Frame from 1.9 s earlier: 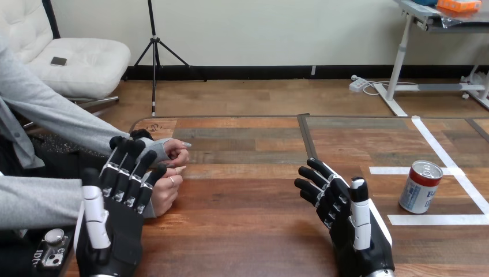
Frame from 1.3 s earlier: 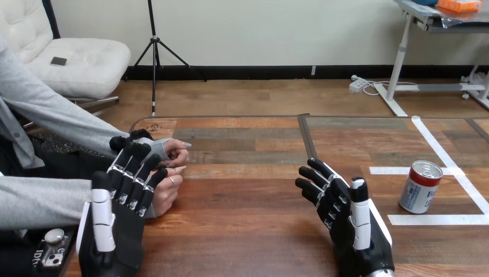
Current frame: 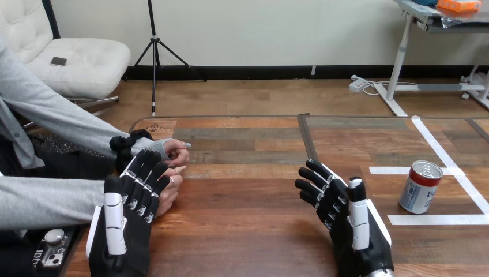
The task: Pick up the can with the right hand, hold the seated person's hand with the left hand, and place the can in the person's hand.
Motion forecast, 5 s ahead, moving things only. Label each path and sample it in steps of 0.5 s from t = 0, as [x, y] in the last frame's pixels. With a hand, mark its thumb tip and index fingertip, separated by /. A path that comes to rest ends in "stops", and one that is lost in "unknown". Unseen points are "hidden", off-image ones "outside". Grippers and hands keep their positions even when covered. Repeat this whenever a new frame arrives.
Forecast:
right robot hand: [355, 178]/[307, 161] [354, 178]/[307, 163] [354, 177]/[307, 163] [355, 175]/[308, 161] [359, 168]/[308, 154] [363, 161]/[309, 147] [387, 140]/[329, 124] [410, 127]/[351, 111] [412, 116]/[355, 101] [404, 104]/[361, 91] [410, 105]/[373, 89]

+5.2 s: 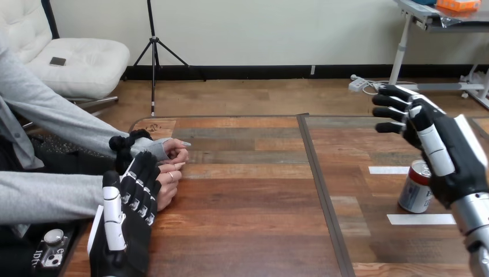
right robot hand: [414, 107]/[379, 90] [426, 105]/[397, 85] [444, 100]/[416, 83] [460, 101]/[434, 91] [465, 105]/[452, 95] [457, 118]/[463, 109] [446, 134]/[466, 129] [442, 144]/[464, 143] [434, 151]/[458, 150] [423, 158]/[449, 155] [413, 166]/[441, 161]

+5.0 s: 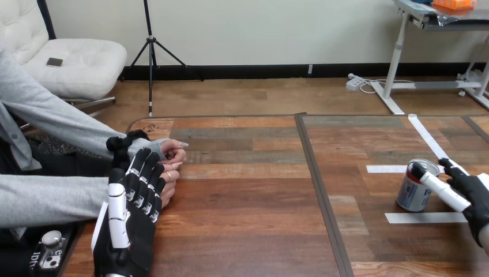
red and silver can: [419, 187] [419, 187] [418, 186] [415, 185] [412, 184] [409, 184] [409, 186] [409, 190] stops
right robot hand: [413, 166]/[441, 161] [403, 167]/[433, 159] [396, 169]/[428, 156] [391, 172]/[426, 155] [385, 178]/[422, 154] [378, 191]/[411, 156] [383, 189]/[411, 158] [384, 186]/[408, 162] stops

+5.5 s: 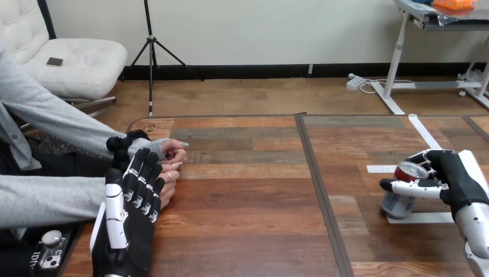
red and silver can: [404, 190] [398, 185] [392, 178] [387, 171] [384, 166] [381, 165] stops
left robot hand: [113, 170]/[141, 149] [114, 170]/[142, 149] [116, 170]/[143, 149] [129, 170]/[152, 147] [173, 172]/[183, 145] [192, 175]/[189, 132] [189, 176]/[176, 114] [176, 171]/[158, 99] [171, 174]/[152, 97] [173, 186]/[160, 108] [180, 200]/[171, 123]
right robot hand: [380, 183]/[405, 160] [374, 180]/[398, 155] [367, 174]/[390, 148] [362, 168]/[382, 143] [359, 164]/[376, 139] [355, 165]/[372, 138] [353, 167]/[370, 140] stops
person's right hand (nearer, with ring): [181, 164]/[178, 174] [181, 164]/[178, 174] [181, 164]/[178, 174] [181, 164]/[178, 174] [181, 164]/[178, 174] [183, 164]/[179, 175] [187, 169]/[183, 180] [193, 175]/[188, 187] [195, 179]/[190, 190] stops

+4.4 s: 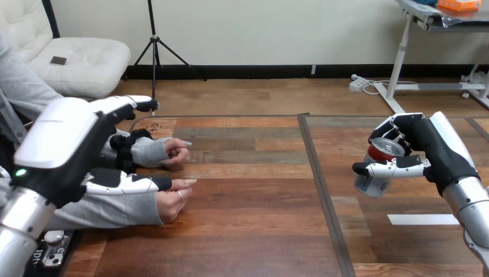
left robot hand: [171, 183]/[157, 105] [179, 197]/[169, 120] [180, 215]/[175, 140] [172, 231]/[171, 161] [164, 237]/[163, 170] [158, 240]/[155, 173] [153, 241]/[149, 175] [149, 241]/[145, 176] [146, 240]/[143, 177] [142, 239]/[142, 179] [135, 238]/[139, 180]

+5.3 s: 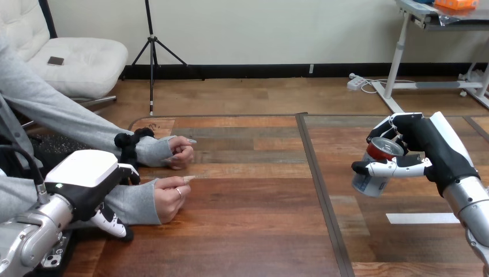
left robot hand: [131, 236]/[138, 181] [129, 236]/[138, 182] [128, 236]/[136, 183] [127, 236]/[134, 183] [127, 235]/[132, 184] [126, 233]/[131, 184] [128, 231]/[132, 182] [131, 228]/[134, 179] [135, 224]/[136, 174] [139, 219]/[137, 169] [141, 214]/[138, 165]
person's right hand (nearer, with ring): [194, 177]/[189, 188] [194, 177]/[189, 188] [194, 177]/[190, 188] [195, 177]/[190, 188] [196, 178]/[191, 188] [198, 180]/[192, 191] [201, 181]/[194, 192] [204, 183]/[197, 193] [206, 185]/[199, 195] [208, 184]/[202, 195] [210, 181]/[204, 191]

